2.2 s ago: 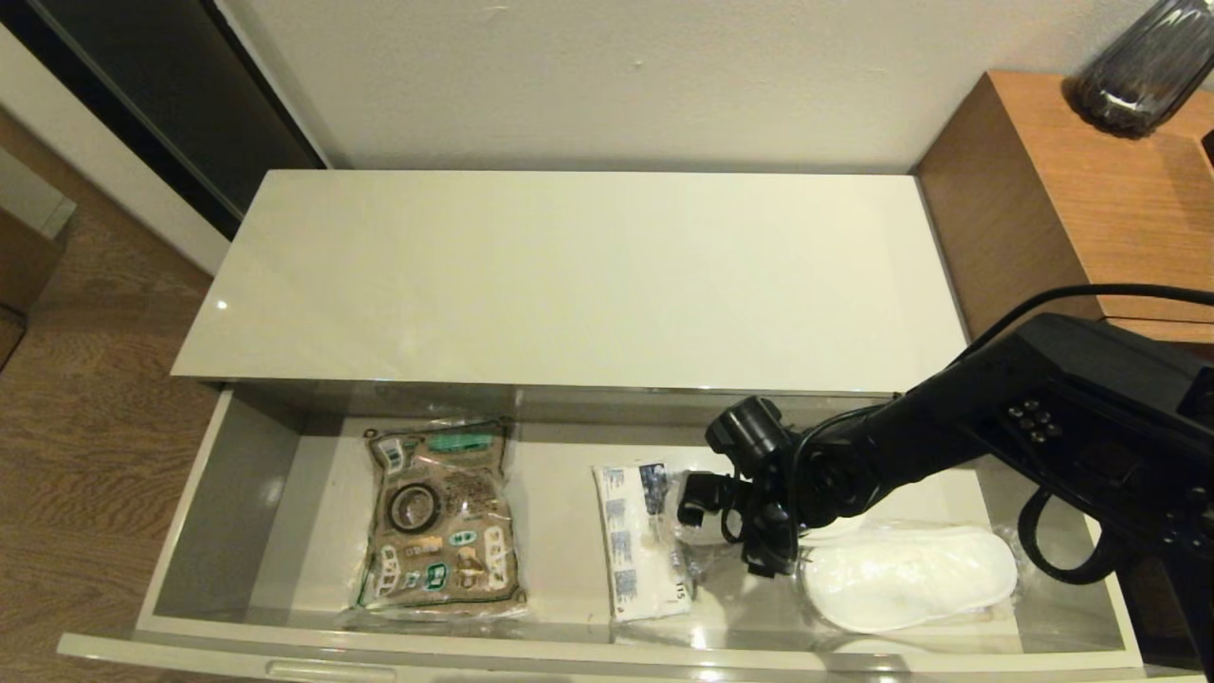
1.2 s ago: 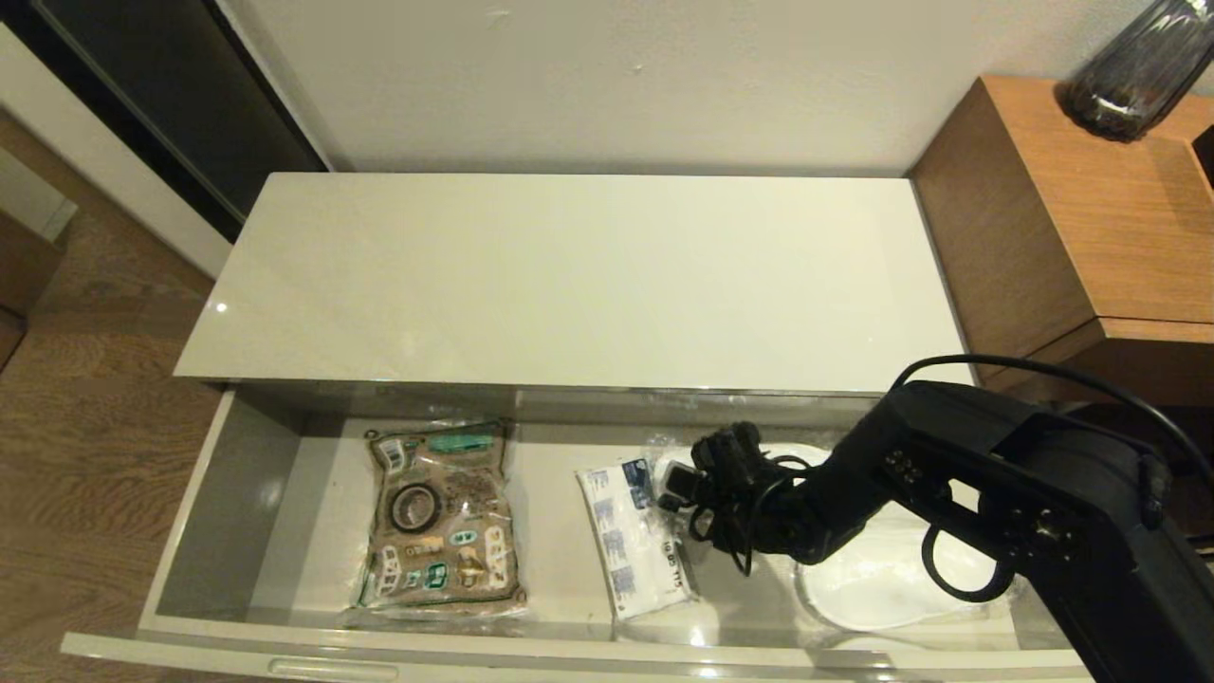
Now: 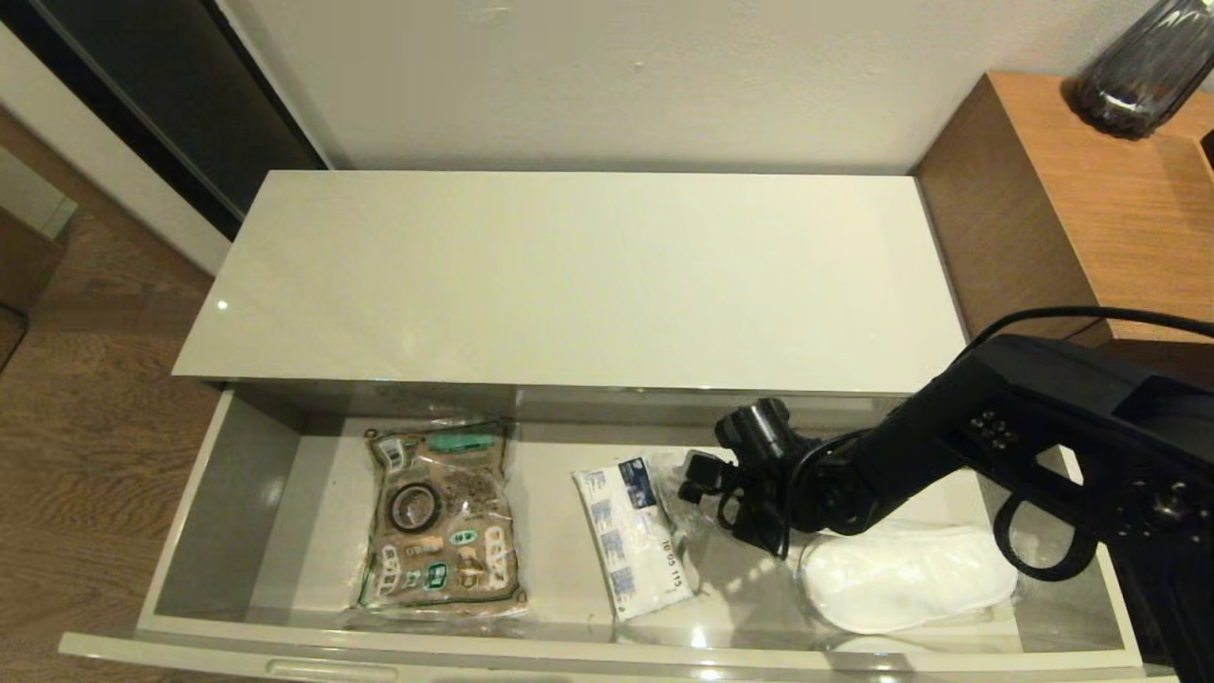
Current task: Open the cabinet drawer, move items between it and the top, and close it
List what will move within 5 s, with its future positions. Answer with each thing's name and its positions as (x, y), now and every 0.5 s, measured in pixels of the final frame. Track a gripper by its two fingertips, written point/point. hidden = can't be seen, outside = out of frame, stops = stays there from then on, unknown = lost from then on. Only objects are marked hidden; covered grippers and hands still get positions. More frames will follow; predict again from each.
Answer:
wrapped white slippers: (780, 493) (804, 472) (828, 450) (852, 404) (871, 295) stops
robot's right gripper: (749, 523)/(753, 510) (752, 500)/(756, 487) (779, 491)/(783, 477) (809, 436)/(815, 421) (838, 281)/(850, 269) (849, 300)/(878, 277) (833, 297)/(888, 253) (831, 292)/(897, 230) (799, 372)/(866, 294) (825, 494)/(885, 391) (829, 520)/(886, 411)

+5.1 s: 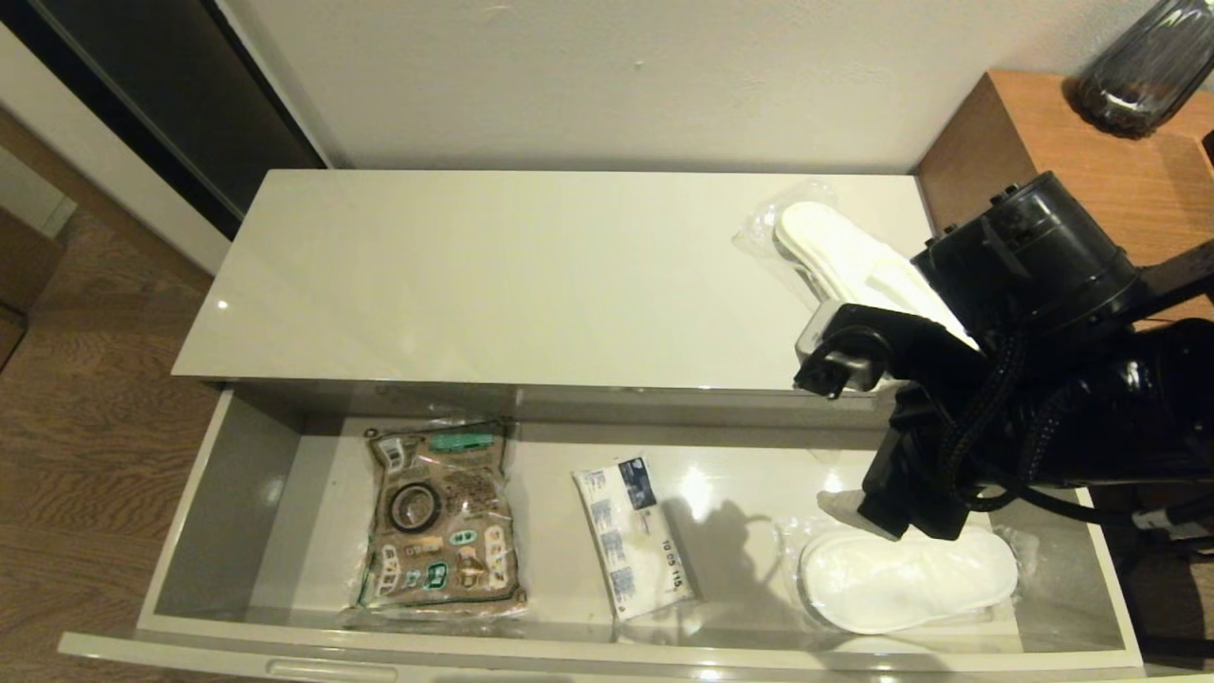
glossy cabinet drawer: (634, 535) (634, 535) (634, 535) (634, 535) (634, 535) (634, 535) (634, 535) (634, 535) (634, 535) (634, 521) (637, 446)
white and blue packet: (634, 537) (634, 537) (634, 537) (634, 537) (634, 537) (634, 537) (634, 537) (634, 537) (634, 537) (634, 517) (637, 395)
brown printed pouch: (438, 520) (438, 520) (438, 520) (438, 520) (438, 520) (438, 520) (438, 520) (438, 520) (438, 520) (442, 503) (465, 385)
wrapped white slippers: (907, 577) (907, 577) (907, 577) (907, 577) (907, 577) (907, 577) (907, 577) (907, 577) (907, 577) (901, 553) (876, 431)
robot's right gripper: (826, 529)/(882, 417) (826, 532)/(862, 468) (905, 588)/(907, 585) outside outside outside outside outside outside outside (867, 564)/(870, 564)

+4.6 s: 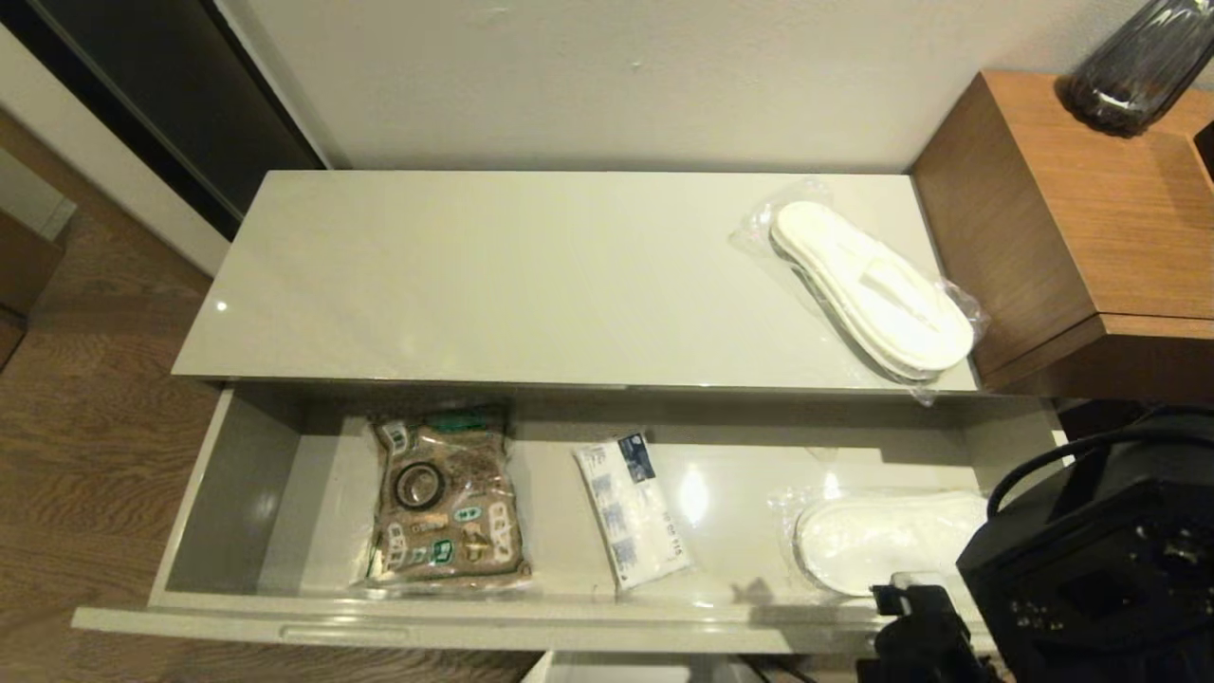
glossy cabinet drawer: (634, 516) (638, 433) (641, 412) stops
white and blue packet: (634, 510) (637, 376) hidden hidden hidden hidden hidden hidden hidden hidden hidden
brown printed pouch: (444, 497) (468, 366) hidden hidden hidden hidden hidden hidden hidden hidden hidden
wrapped white slippers: (899, 544) (873, 412) hidden hidden hidden hidden hidden hidden hidden hidden hidden
robot's right gripper: (886, 654)/(889, 654) (871, 553)/(873, 553) (896, 515)/(898, 514) (927, 530)/(929, 529) (998, 502)/(1001, 502) outside outside outside outside stops

